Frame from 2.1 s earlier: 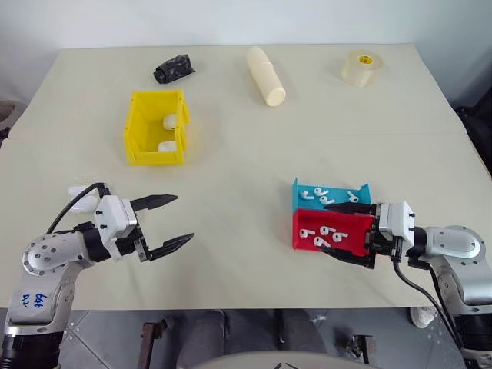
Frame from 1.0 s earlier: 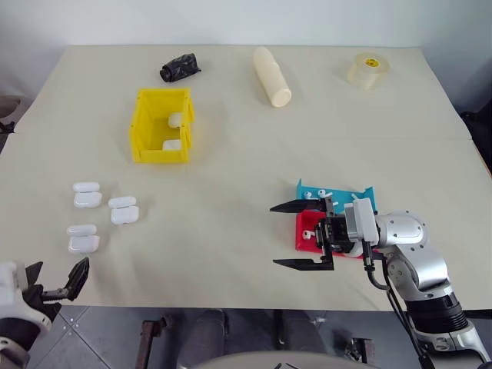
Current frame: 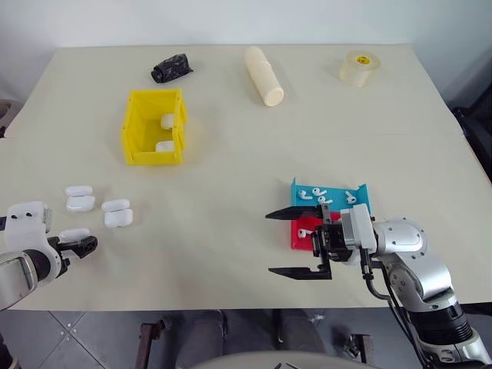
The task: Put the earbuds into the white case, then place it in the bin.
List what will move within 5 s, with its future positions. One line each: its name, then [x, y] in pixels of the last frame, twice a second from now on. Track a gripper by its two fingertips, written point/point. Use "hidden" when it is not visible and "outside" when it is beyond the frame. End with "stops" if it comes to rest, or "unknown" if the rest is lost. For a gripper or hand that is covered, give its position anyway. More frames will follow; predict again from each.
white earbud charging case: [76, 243] [75, 248] [72, 254] [142, 213] [214, 177] [254, 183] [276, 189] [280, 186] [279, 193] [280, 195] [281, 196]
red and blue tray: [331, 218] [330, 218] [329, 218] [333, 219] [339, 221] stops
left gripper: [89, 239]/[97, 241] [88, 247]/[96, 249] [85, 254]/[93, 256] [146, 209]/[161, 222] [213, 167]/[227, 195] [254, 170]/[264, 204] [274, 172]/[285, 211] [277, 172]/[291, 208] [277, 179]/[291, 215] [279, 181]/[292, 218] [279, 183]/[293, 220]
right gripper: [265, 217]/[268, 269] [264, 214]/[266, 265] [263, 211]/[264, 261] [293, 208]/[288, 256] [332, 208]/[316, 252] [369, 218]/[346, 259] [383, 223]/[361, 263] [364, 218]/[349, 258] [346, 224]/[332, 261] [351, 229]/[341, 252] [350, 231]/[344, 244]

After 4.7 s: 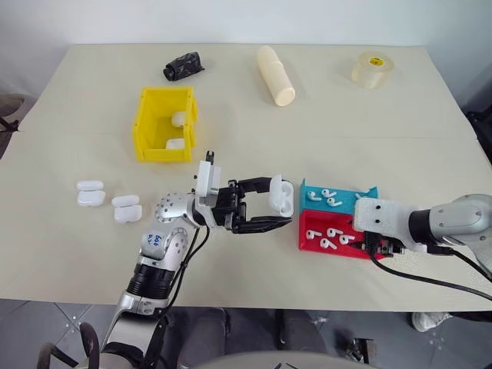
white earbud charging case: [281, 196] [281, 197] [280, 196] [280, 195] [275, 196] [268, 198] [272, 196] [276, 194] stops
white earbud: [346, 239] [346, 239] [345, 238] [344, 239] [333, 222] [314, 184] [299, 171] [288, 164] [285, 171] [284, 176] hidden
left gripper: [280, 182]/[293, 220] [279, 183]/[292, 220] [278, 182]/[292, 219] [278, 182]/[291, 219] [275, 182]/[286, 220] [271, 184]/[279, 221] [273, 184]/[284, 220] [275, 184]/[288, 219] stops
right gripper: [353, 229]/[345, 244] [348, 232]/[343, 244] [345, 234]/[342, 246] [343, 234]/[341, 245] [331, 216]/[328, 227] [314, 175]/[307, 189] [300, 161]/[290, 173] [289, 155]/[278, 166] [287, 162]/[276, 173] [287, 165]/[275, 179] [294, 158]/[270, 188]

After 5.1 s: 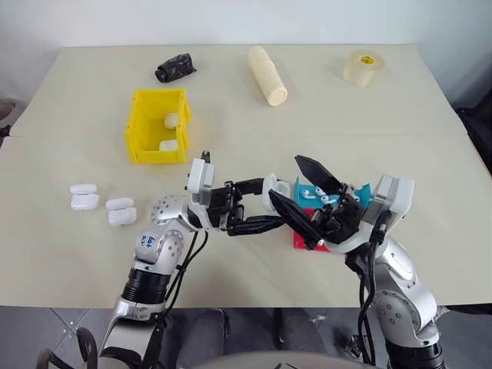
white earbud charging case: [275, 194] [268, 200] [271, 204] [271, 204] [274, 205] [275, 205] [275, 205] [275, 206] [273, 208] [275, 202] [276, 196]
white earbud: [322, 241] [326, 243] [325, 242] [330, 245] [328, 244] [327, 244] [327, 244] [324, 245] [328, 232] [317, 166] [291, 167]
left gripper: [274, 183]/[288, 219] [271, 187]/[280, 223] [273, 189]/[283, 227] [274, 191]/[284, 227] [276, 191]/[286, 228] [277, 191]/[287, 227] [277, 191]/[288, 227] [277, 191]/[288, 228] [275, 193]/[285, 230] [278, 188]/[288, 226] [276, 184]/[288, 221]
right gripper: [295, 156]/[269, 190] [352, 180]/[324, 212] [381, 217]/[362, 254] [343, 232]/[325, 270] [335, 239]/[319, 270] [330, 236]/[319, 257] [327, 237]/[320, 251] [325, 239]/[319, 249] [327, 225]/[323, 237] [318, 158]/[308, 170] [292, 158]/[281, 170]

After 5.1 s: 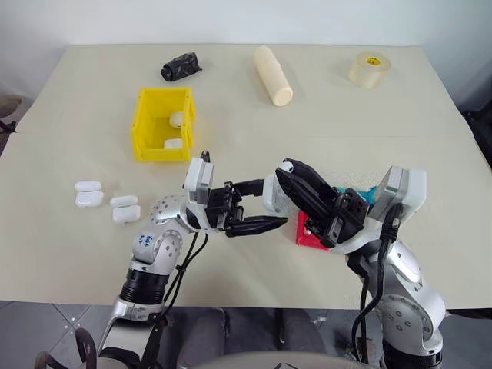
white earbud charging case: [276, 194] [275, 193] [274, 194] [274, 198] [276, 201] [278, 205] [281, 210] stops
white earbud: [286, 168] [287, 175] [284, 178] [284, 183] [286, 186] [288, 189] [290, 193] [287, 197] [284, 200] [283, 199] [271, 242]
left gripper: [275, 184]/[288, 220] [274, 181]/[288, 218] [273, 184]/[287, 220] [273, 187]/[286, 224] [275, 189]/[287, 227] [278, 192]/[288, 231] [281, 194]/[290, 235] [279, 197]/[288, 236] stops
right gripper: [287, 158]/[276, 170] [288, 166]/[278, 176] [285, 169]/[275, 180] [290, 160]/[268, 193] [292, 162]/[272, 191] [293, 167]/[282, 183] [295, 172]/[291, 175] [290, 181]/[287, 184] [286, 186]/[283, 189] [284, 184]/[281, 188] [310, 179]/[304, 185]

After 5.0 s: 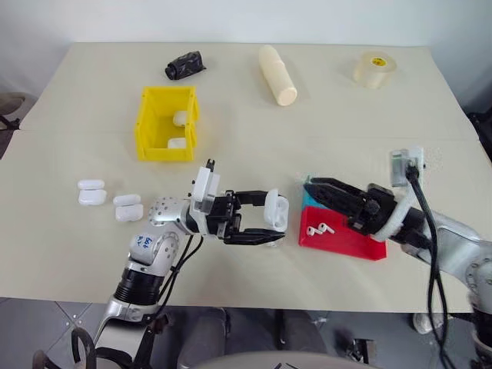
white earbud charging case: [277, 211] [271, 213] [273, 216] [274, 215] [274, 214] [274, 215] [273, 214] [277, 210] [280, 204] [282, 195] [282, 193]
white earbud: [271, 242] hidden hidden hidden hidden hidden hidden hidden hidden [264, 234] [264, 234]
white earbud: [325, 228] [324, 227] [326, 228] [324, 229] [323, 229] [322, 230] [322, 214] [325, 173] [317, 155] [296, 169] [291, 175]
left gripper: [277, 196]/[285, 234] [273, 198]/[280, 235] [275, 201]/[283, 238] [276, 201]/[285, 238] [277, 201]/[285, 238] [276, 201]/[284, 238] [276, 200]/[284, 237] [279, 195]/[287, 234] [280, 189]/[290, 228] [280, 183]/[293, 220] [281, 182]/[294, 219]
right gripper: [310, 179]/[304, 185] [352, 228]/[337, 262] [331, 212]/[321, 249] [326, 217]/[320, 241] [325, 222]/[320, 237] [322, 225]/[317, 237] [321, 208]/[316, 218] [324, 164]/[317, 176] [316, 146]/[307, 158] [296, 160]/[288, 169] [292, 166]/[283, 175]

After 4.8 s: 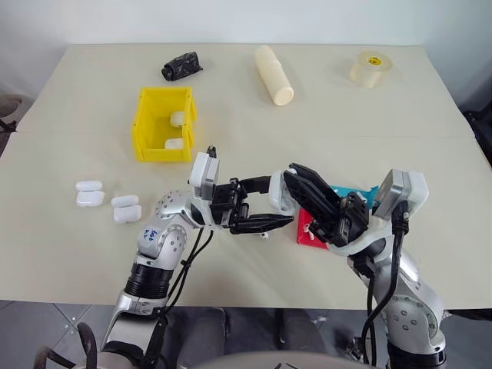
white earbud charging case: [282, 193] [281, 194] [281, 193] [279, 196] [277, 199] stops
white earbud: [291, 172] [290, 179] [289, 186] [286, 190] [282, 192] stops
right gripper: [292, 163]/[284, 172] [291, 169]/[282, 180] [294, 166]/[278, 195] [311, 164]/[293, 197] [331, 164]/[313, 195] [351, 164]/[333, 193] [346, 169]/[332, 195] [342, 177]/[333, 200] [338, 185]/[334, 204] [338, 192]/[333, 205] [341, 195]/[336, 206]

